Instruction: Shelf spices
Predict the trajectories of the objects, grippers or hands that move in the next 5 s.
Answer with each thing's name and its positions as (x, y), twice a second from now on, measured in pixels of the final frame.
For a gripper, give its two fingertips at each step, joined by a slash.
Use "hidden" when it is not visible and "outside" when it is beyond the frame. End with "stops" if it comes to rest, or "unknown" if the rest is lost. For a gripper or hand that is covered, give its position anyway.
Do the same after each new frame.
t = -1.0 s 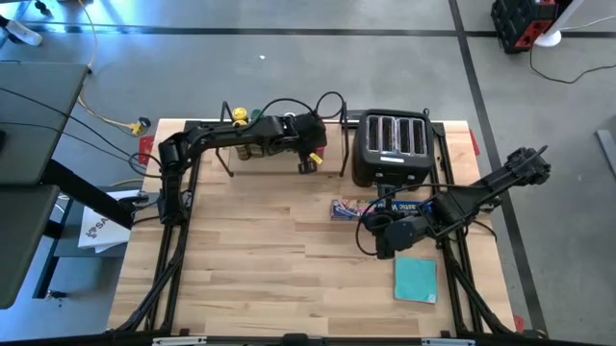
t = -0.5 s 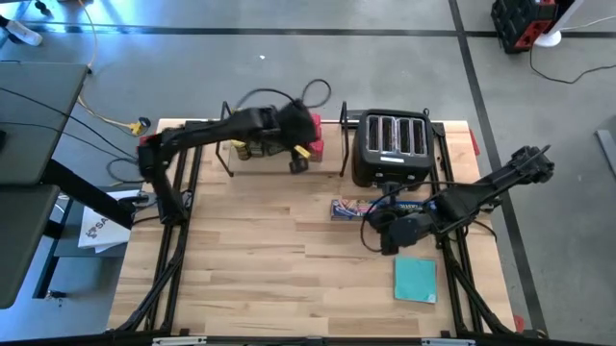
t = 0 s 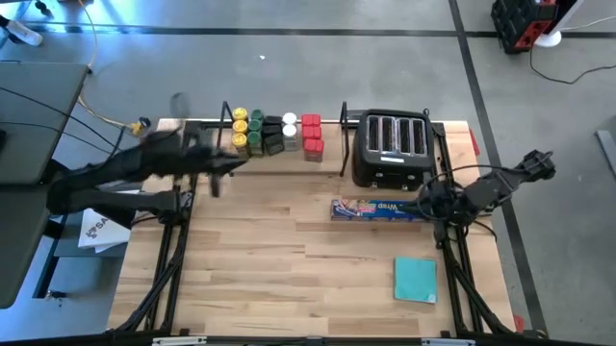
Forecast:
robot's left gripper: (254, 156)/(254, 156) (221, 169)/(221, 169) (237, 177)/(237, 177) (238, 184)/(238, 184) stops
robot's right gripper: (398, 208)/(398, 208) (402, 225)/(402, 225) (399, 211)/(399, 211) (387, 198)/(387, 198) stops

